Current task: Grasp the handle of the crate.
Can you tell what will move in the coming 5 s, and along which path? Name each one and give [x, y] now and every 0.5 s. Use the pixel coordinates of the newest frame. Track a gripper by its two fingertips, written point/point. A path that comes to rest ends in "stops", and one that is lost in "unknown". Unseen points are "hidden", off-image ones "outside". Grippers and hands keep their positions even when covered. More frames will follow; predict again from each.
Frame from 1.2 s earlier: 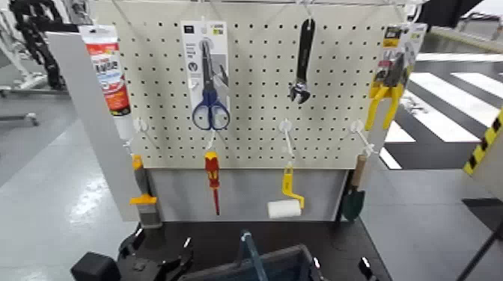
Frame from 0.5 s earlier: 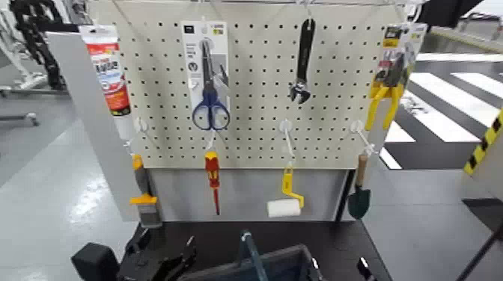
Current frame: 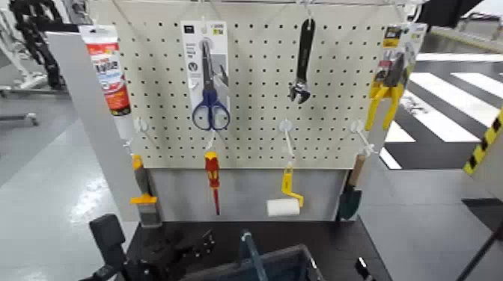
robot's left gripper: [181, 236]/[211, 238] [194, 249]/[214, 244] [220, 269]/[227, 254] [248, 276]/[244, 253] [261, 273]/[255, 246] [271, 270]/[267, 249] [277, 263]/[277, 259] [276, 262]/[275, 261] [271, 268]/[271, 266] [272, 273]/[272, 272] [271, 274]/[271, 273]

